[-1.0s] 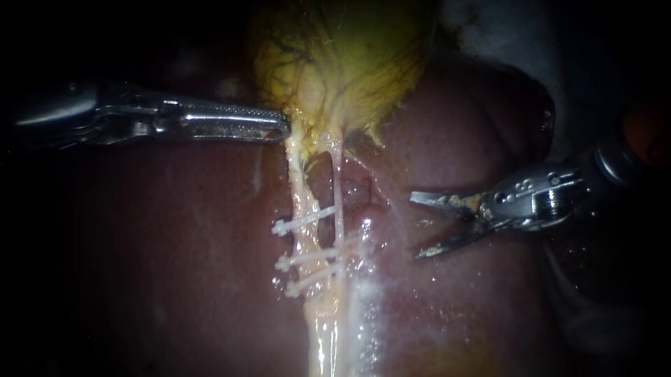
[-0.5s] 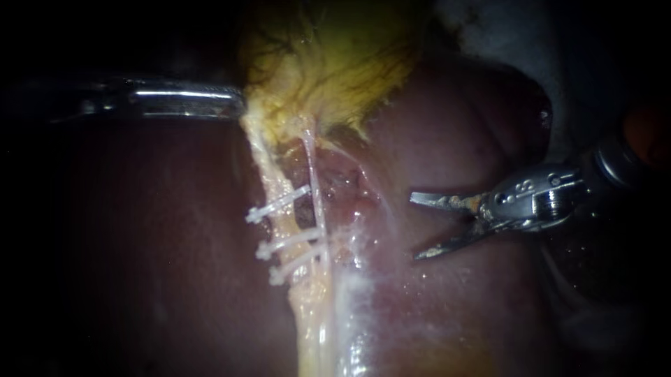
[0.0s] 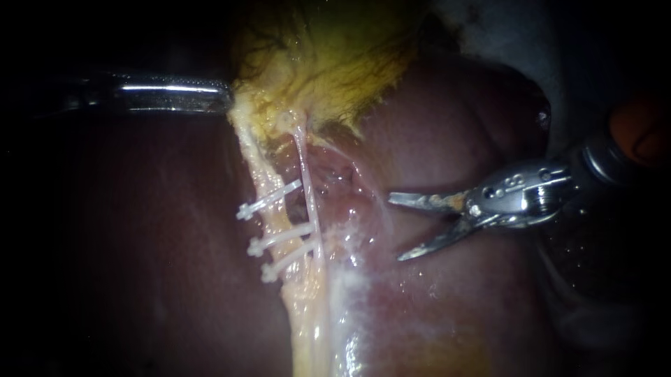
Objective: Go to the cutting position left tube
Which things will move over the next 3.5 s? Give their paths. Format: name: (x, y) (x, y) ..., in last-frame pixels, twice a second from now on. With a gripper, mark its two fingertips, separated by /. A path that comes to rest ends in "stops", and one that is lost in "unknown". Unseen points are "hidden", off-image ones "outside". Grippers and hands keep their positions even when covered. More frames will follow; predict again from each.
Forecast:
right gripper: (390, 197)/(396, 260) (338, 191)/(355, 242) (307, 202)/(327, 246) (297, 199)/(314, 242) (284, 204)/(296, 246) (268, 215)/(274, 254) (239, 225)/(256, 263) (219, 227)/(246, 264)

